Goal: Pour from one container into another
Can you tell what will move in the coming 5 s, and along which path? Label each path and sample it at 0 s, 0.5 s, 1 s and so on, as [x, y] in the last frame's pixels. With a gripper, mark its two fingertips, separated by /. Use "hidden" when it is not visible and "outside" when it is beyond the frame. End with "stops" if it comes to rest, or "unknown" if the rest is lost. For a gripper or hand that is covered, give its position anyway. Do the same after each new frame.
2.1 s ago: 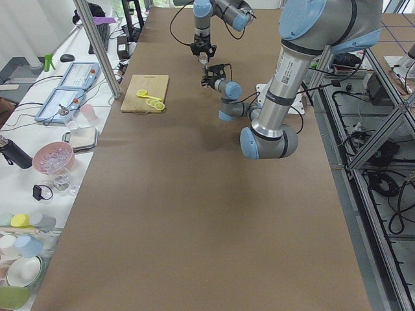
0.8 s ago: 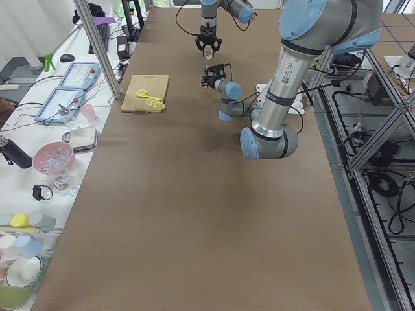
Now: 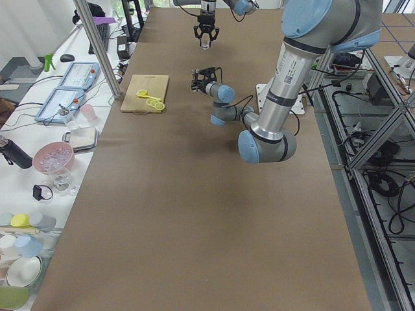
small clear glass: [206, 43] [201, 40] [196, 41] [190, 42] [190, 46] [191, 51] [193, 56] [195, 58] stops
steel jigger: [195, 79] [174, 83] [165, 92] [157, 101] [151, 105] [144, 108] [137, 110] [142, 117] [151, 125] [159, 125] [167, 120]
robot's left gripper: [192, 82]/[195, 81] [171, 85]/[174, 84] [157, 93]/[160, 92] [152, 104]/[155, 103] [147, 101]/[150, 99] [134, 108]/[136, 105] [133, 113]/[134, 110] [139, 123]/[138, 120] [148, 131]/[147, 128] [160, 129]/[159, 126] [167, 121]/[166, 119]
robot's right gripper: [209, 49]/[201, 48] [205, 48]/[197, 46] [198, 47]/[191, 45] [192, 49]/[185, 47] [190, 53]/[184, 51] [192, 58]/[186, 57] [196, 62]/[190, 61] [198, 63]/[192, 63] [198, 65]/[192, 64] [197, 65]/[191, 65] [199, 64]/[187, 62]

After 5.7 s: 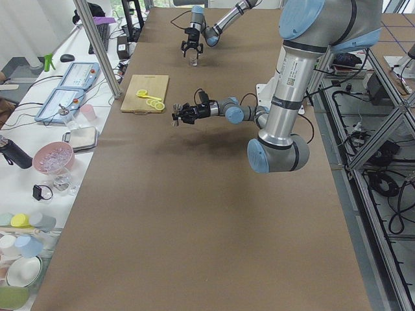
steel jigger: [176, 115] [177, 113] [179, 111] [181, 111] [184, 113] [186, 114] [186, 116] [186, 117] [187, 118] stops
robot's left gripper: [173, 119]/[172, 116] [174, 117]/[173, 114] [174, 115]/[174, 112] [179, 114]/[178, 112] [181, 116]/[181, 113] [182, 118]/[182, 116] [182, 119]/[182, 117] [182, 120]/[182, 118] [183, 122]/[182, 119] stops
robot's right gripper: [197, 61]/[185, 59] [197, 60]/[185, 58] [192, 53]/[180, 52] [187, 47]/[176, 47] [180, 41]/[172, 41] [173, 24]/[169, 22] [176, 12]/[175, 7] [194, 8]/[195, 3] [209, 7]/[210, 1] [213, 6]/[215, 0] [213, 5]/outside

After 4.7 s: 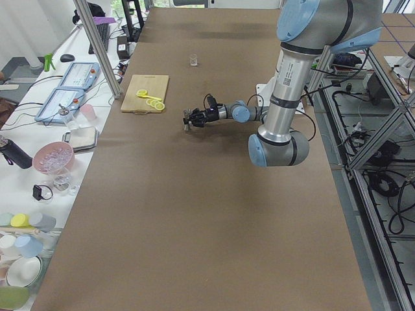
robot's left gripper: [184, 123]/[183, 121] [185, 123]/[184, 121] [185, 124]/[184, 120] [185, 124]/[184, 119] [188, 125]/[186, 115] [193, 122]/[190, 110] [197, 116]/[195, 104] [193, 107]/[192, 96] [168, 105]/[173, 97] [141, 132]/[155, 126] [144, 167]/[156, 155]

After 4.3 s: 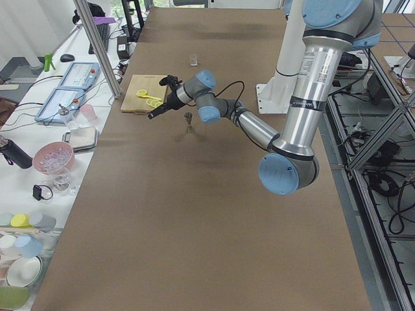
robot's left gripper: [150, 118]/[160, 113] [140, 153]/[154, 144] [149, 181]/[158, 164] [168, 211]/[171, 189] [177, 224]/[179, 201] [188, 232]/[189, 208] stops

